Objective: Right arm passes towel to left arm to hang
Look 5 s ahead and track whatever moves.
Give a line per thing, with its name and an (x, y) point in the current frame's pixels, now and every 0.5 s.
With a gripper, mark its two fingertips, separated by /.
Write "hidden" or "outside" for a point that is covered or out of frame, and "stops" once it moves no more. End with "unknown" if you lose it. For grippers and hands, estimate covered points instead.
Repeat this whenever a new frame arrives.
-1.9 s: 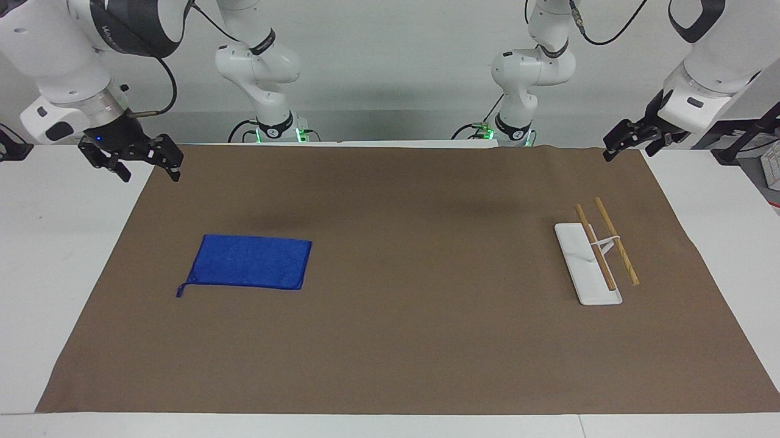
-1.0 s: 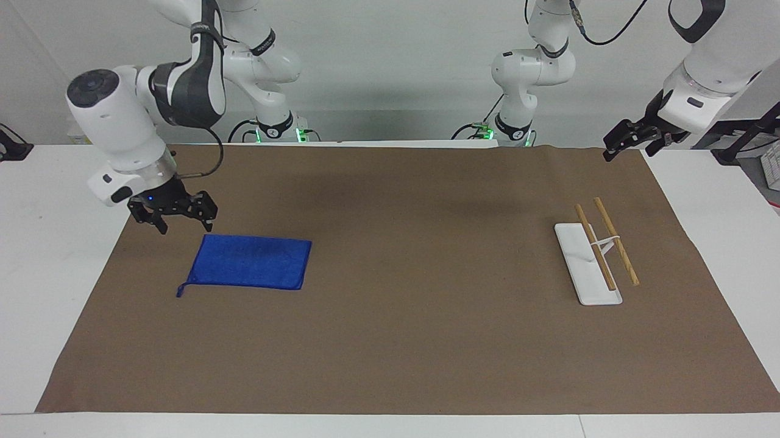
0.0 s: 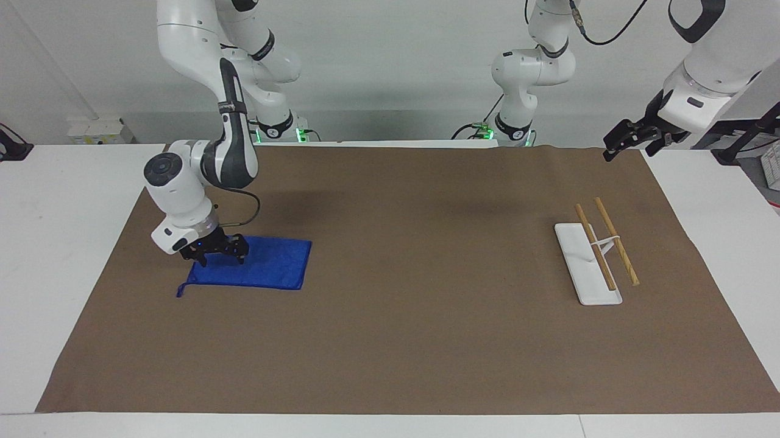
blue towel: (249, 262) (249, 262) (250, 263) (264, 258) (313, 230) (395, 198) (456, 183) (475, 172) (479, 171) (482, 173) (482, 193)
robot's left gripper: (609, 158)/(648, 152) (609, 158)/(648, 152) (609, 158)/(648, 152) (609, 158)/(648, 152) (609, 157)/(648, 152) (590, 172)/(619, 156) (543, 189)/(544, 162) (511, 191)/(500, 162) (496, 197)/(486, 178) (496, 192)/(495, 191) (498, 193)/(498, 192)
robot's right gripper: (207, 265)/(241, 262) (214, 267)/(246, 264) (225, 267)/(237, 266) (235, 260)/(237, 260) (294, 218)/(296, 219) (385, 187)/(387, 188) (448, 171)/(449, 173) (469, 163)/(470, 164) (473, 159)/(474, 160) stops

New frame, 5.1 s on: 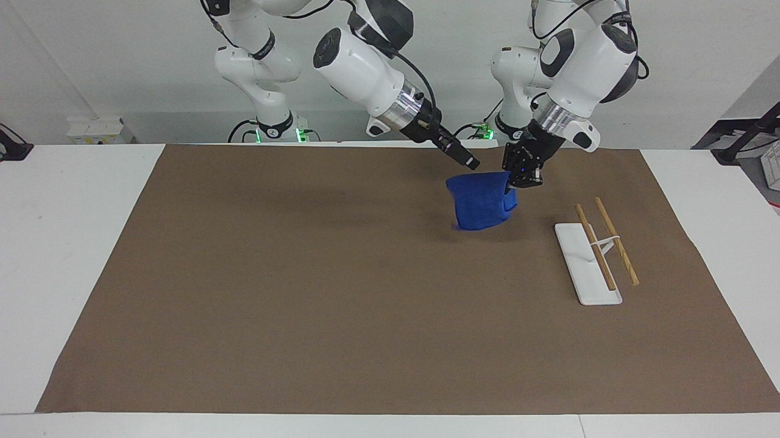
blue towel: (481, 200) (539, 218) (585, 229) (603, 239) (622, 243) (628, 243) (622, 244) (611, 245) (598, 252) stops
robot's left gripper: (502, 194)/(501, 193) (562, 209)/(562, 208) (602, 216)/(602, 215) (623, 236)/(623, 235) (656, 236)/(655, 236) (673, 235)/(672, 235) (665, 237)/(665, 236) (644, 232)/(643, 232) (655, 227)/(647, 217) (687, 214)/(681, 190) (616, 162)/(647, 150)
robot's right gripper: (464, 153)/(477, 165) (382, 187)/(417, 192) (250, 207)/(290, 205) (146, 182)/(191, 180) (149, 181)/(195, 178) (151, 179)/(196, 177) stops

